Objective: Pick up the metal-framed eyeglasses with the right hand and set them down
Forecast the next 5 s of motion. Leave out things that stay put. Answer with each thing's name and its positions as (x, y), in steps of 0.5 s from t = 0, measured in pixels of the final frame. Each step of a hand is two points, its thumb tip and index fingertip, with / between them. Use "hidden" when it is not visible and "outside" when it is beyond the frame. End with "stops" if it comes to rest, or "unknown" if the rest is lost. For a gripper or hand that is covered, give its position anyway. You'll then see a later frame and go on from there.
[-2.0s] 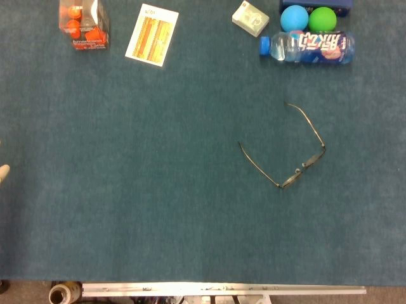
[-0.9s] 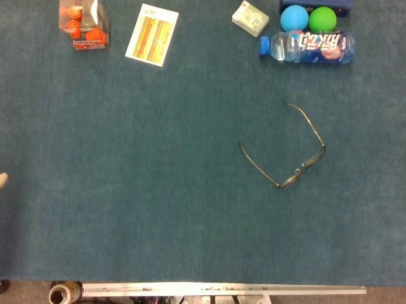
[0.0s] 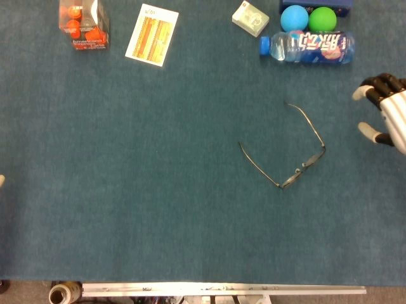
metal-framed eyeglasses: (289, 152) (289, 152) (289, 152) (289, 152) (289, 152) (291, 153) (299, 163) (313, 174) stops
right robot hand: (360, 125)/(355, 98) (338, 132)/(329, 105) (322, 140)/(310, 113) (308, 148)/(294, 124) (306, 153)/(292, 129) (306, 163)/(292, 139) (313, 175)/(298, 151) (317, 181)/(302, 156) (333, 172)/(320, 146) (329, 163)/(319, 135) (343, 135)/(333, 113)

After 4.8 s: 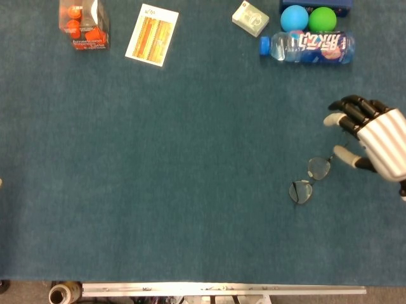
metal-framed eyeglasses: (315, 174) (315, 174) (315, 174) (315, 174) (313, 176) (311, 178) (311, 179) (311, 179) (311, 179) (311, 180) (312, 184)
right robot hand: (336, 148)/(325, 123) (355, 116)/(343, 98) (346, 111)/(335, 93) (330, 119)/(318, 102) (314, 133)/(301, 117) (302, 147)/(288, 132) (310, 144)/(296, 129) (312, 153)/(298, 138) (308, 165)/(293, 151) (301, 175)/(287, 162) (302, 184)/(287, 172)

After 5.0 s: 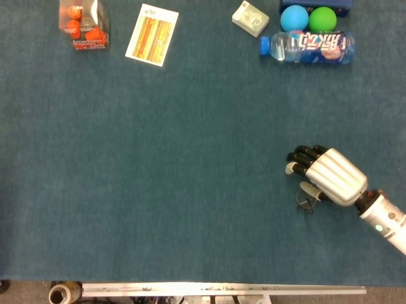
right robot hand: (302, 184)/(287, 172) (303, 187)/(289, 175) (312, 165)/(299, 151) (310, 157)/(296, 143) (294, 175)/(277, 164) (287, 195)/(268, 187) (289, 203)/(269, 196) (293, 199)/(274, 192) (300, 186)/(281, 177) (301, 177)/(284, 167) (295, 179)/(277, 170)

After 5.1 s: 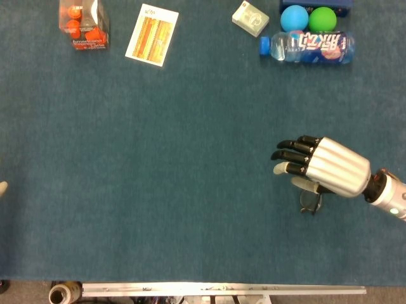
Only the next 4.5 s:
metal-framed eyeglasses: (314, 186) (314, 186) (314, 186) (314, 186) (313, 191) (313, 198) (317, 207) (319, 211) stops
right robot hand: (293, 180)/(275, 171) (300, 179)/(287, 174) (307, 177)/(296, 173) (310, 176)/(300, 171) (310, 177)/(299, 171) (312, 180)/(300, 173) (318, 187)/(303, 179) (324, 189)/(307, 180) (334, 179)/(317, 168) (340, 173)/(322, 161)

